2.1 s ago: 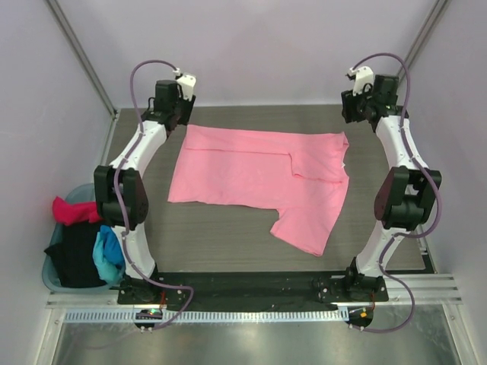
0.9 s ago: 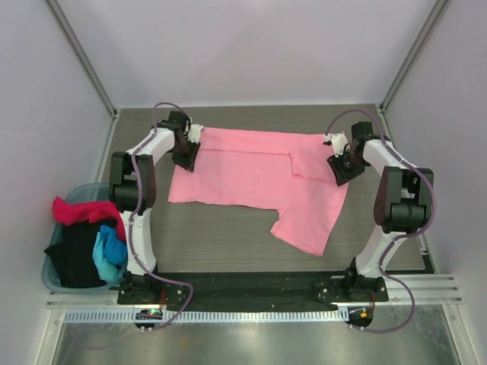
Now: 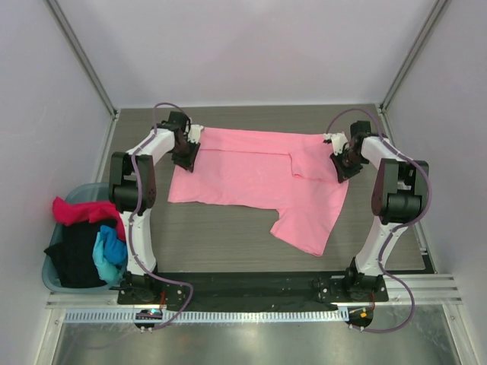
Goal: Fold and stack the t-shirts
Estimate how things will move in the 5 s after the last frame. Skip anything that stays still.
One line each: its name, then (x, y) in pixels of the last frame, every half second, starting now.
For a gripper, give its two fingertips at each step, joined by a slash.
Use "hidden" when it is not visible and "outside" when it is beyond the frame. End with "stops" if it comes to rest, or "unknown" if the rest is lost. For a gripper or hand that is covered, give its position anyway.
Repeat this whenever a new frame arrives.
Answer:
robot's left gripper: (188, 170)/(192, 171) (188, 170)/(192, 171) (188, 170)/(192, 171) (184, 162)/(189, 164) (178, 168)/(185, 170) (168, 170)/(176, 172) (161, 168)/(169, 171) (158, 168)/(167, 170) (164, 177)/(173, 179) (163, 197)/(170, 198) (167, 200)/(173, 201)
robot's right gripper: (340, 181)/(340, 181) (342, 174)/(342, 174) (341, 174)/(341, 174) (345, 164)/(354, 158) (320, 231)/(323, 223) (319, 251)/(320, 243) (316, 257)/(316, 249) (315, 257)/(315, 252) (320, 252)/(320, 252) (320, 241)/(320, 241) (321, 241)/(321, 241)

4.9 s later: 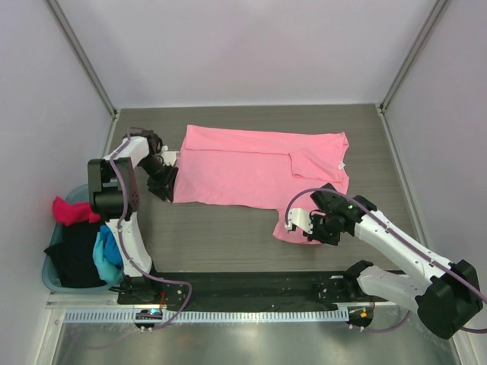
pink t-shirt: (269, 177) (269, 177) (269, 172) (266, 163) (265, 159) (265, 157) (264, 155) (263, 156) stops
robot's left gripper: (166, 200)/(173, 201) (172, 201)/(172, 201) (172, 182)/(172, 182) (173, 163)/(173, 164) (175, 151)/(175, 151) (177, 148)/(177, 148) (179, 142)/(181, 142) (173, 140)/(178, 141) (177, 158)/(183, 160) (177, 166)/(182, 167) (178, 181)/(179, 181)
robot's right gripper: (321, 241)/(321, 241) (323, 238)/(323, 238) (328, 205)/(328, 205) (328, 170)/(328, 170) (334, 148)/(334, 148) (328, 131)/(328, 131) (323, 124)/(324, 123) (333, 126)/(340, 120) (338, 162)/(347, 157) (333, 166)/(342, 161) (335, 161)/(345, 158)

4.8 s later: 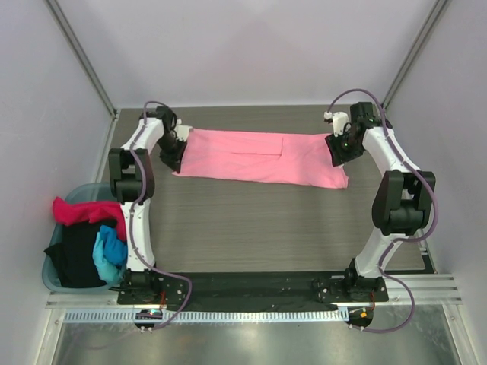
pink t-shirt: (263, 157) (264, 163) (264, 163) (265, 161) (266, 160) (266, 160) (266, 160) (266, 160) (265, 163) (265, 168) (260, 171)
robot's left gripper: (179, 172)/(180, 172) (170, 192)/(178, 194) (177, 178)/(185, 182) (179, 191)/(184, 197) (184, 190)/(188, 198) (187, 191)/(192, 199) (186, 191)/(191, 200) (190, 193)/(194, 202) (194, 205)/(194, 205) (211, 232)/(211, 232) (237, 257)/(237, 258)
robot's right gripper: (334, 165)/(344, 161) (334, 157)/(344, 154) (331, 159)/(340, 157) (333, 154)/(333, 154) (332, 148)/(332, 148) (331, 148)/(332, 147) (331, 147)/(331, 147) (331, 147)/(331, 147) (331, 146)/(332, 146) (321, 134)/(322, 134) (293, 120)/(293, 120)

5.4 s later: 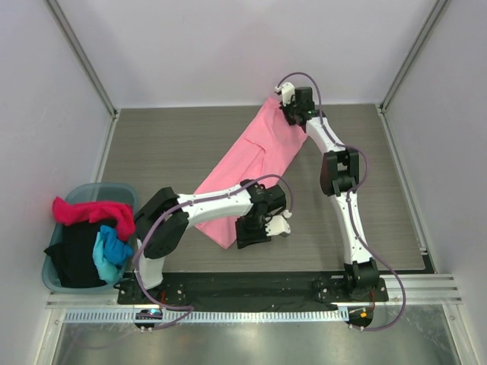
pink t-shirt: (253, 172) (253, 172) (253, 175) (254, 181) stops
robot's left gripper: (240, 241)/(241, 248) (229, 234)/(231, 243) (231, 243)/(231, 244) (259, 253)/(259, 253) (277, 240)/(279, 249) (223, 164)/(236, 169) (205, 219)/(218, 215) (204, 230)/(215, 226) (207, 238)/(216, 233) (209, 239)/(217, 235) (213, 238)/(213, 238)
robot's right gripper: (286, 117)/(286, 117) (286, 118)/(286, 117) (285, 117)/(285, 117) (276, 115)/(276, 115) (275, 105)/(286, 100) (307, 85)/(321, 86) (278, 211)/(287, 218) (279, 250)/(288, 255) (274, 252)/(283, 258) (269, 247)/(278, 254) (269, 253)/(269, 253)

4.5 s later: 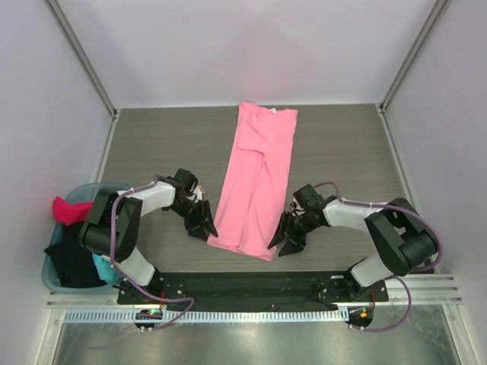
pink t-shirt: (255, 183) (255, 183) (257, 169) (259, 158) (259, 153) stops
robot's left gripper: (209, 239)/(217, 235) (212, 238)/(213, 238) (219, 212)/(219, 212) (230, 165)/(230, 165) (233, 156)/(233, 156) (233, 148)/(234, 148) (220, 141)/(229, 138) (202, 182)/(213, 175) (212, 187)/(221, 180) (220, 188)/(228, 182) (221, 187)/(226, 184)
robot's right gripper: (269, 247)/(279, 254) (269, 252)/(270, 253) (273, 235)/(273, 235) (280, 194)/(280, 194) (282, 171)/(282, 171) (279, 163)/(279, 163) (280, 149)/(289, 156) (283, 191)/(292, 200) (272, 194)/(280, 203) (273, 196)/(279, 204) (273, 198)/(277, 203)

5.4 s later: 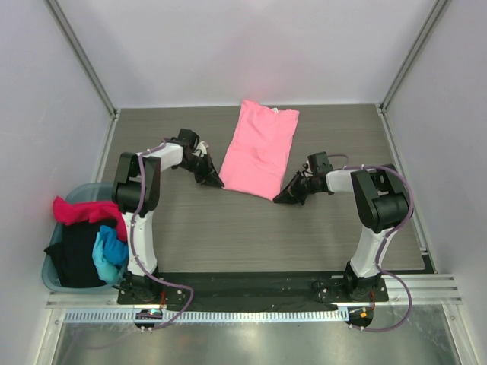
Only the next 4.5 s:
pink t-shirt: (259, 151) (261, 159) (262, 168) (263, 163) (265, 155) (266, 153) (266, 153) (266, 154) (264, 156) (263, 162)
robot's left gripper: (223, 186)/(223, 186) (226, 186)/(226, 186) (225, 196)/(225, 196) (230, 168)/(230, 168) (236, 127)/(241, 125) (225, 130)/(235, 128) (226, 126)/(231, 124) (241, 153)/(241, 153) (240, 171)/(240, 171) (238, 187)/(240, 186)
robot's right gripper: (275, 200)/(275, 200) (288, 202)/(288, 202) (294, 206)/(295, 207) (296, 185)/(296, 185) (299, 129)/(302, 132) (307, 132)/(315, 139) (307, 131)/(315, 135) (291, 140)/(299, 142) (290, 149)/(298, 152) (293, 155)/(301, 157)

